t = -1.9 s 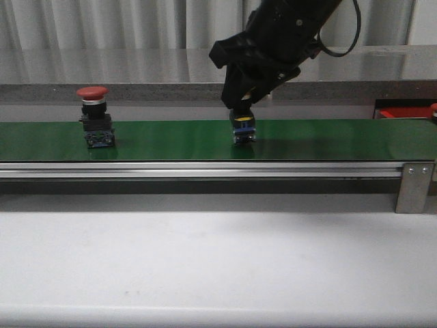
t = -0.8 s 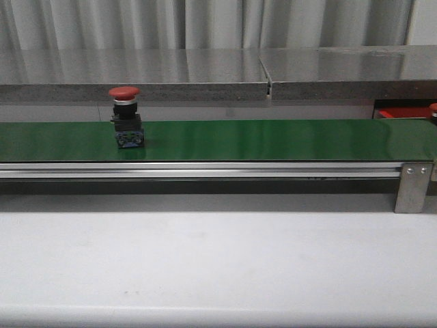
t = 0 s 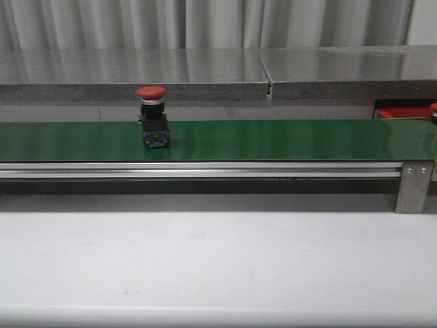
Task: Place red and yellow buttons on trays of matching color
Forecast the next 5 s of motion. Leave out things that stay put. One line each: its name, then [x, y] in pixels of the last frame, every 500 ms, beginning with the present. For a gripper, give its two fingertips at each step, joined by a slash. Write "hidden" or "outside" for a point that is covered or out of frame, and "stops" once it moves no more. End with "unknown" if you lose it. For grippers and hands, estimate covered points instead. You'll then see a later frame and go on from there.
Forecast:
red mushroom push button: [154, 117] [169, 117] [185, 117] [200, 117] [215, 117] [231, 116] [246, 116] [262, 116] [278, 113] [302, 97] [320, 85]
robot's right gripper: outside outside outside outside outside [404, 63]/outside [372, 66]/[411, 62] [346, 93]/[381, 88] [293, 104]/[324, 101] [288, 101]/[308, 99] [341, 59]/[366, 56]

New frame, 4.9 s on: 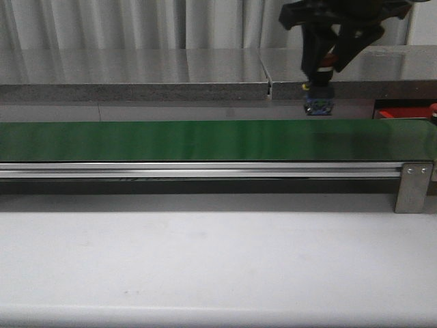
robot's right gripper: [319, 71]/[343, 69] outside outside outside outside outside outside outside outside outside outside

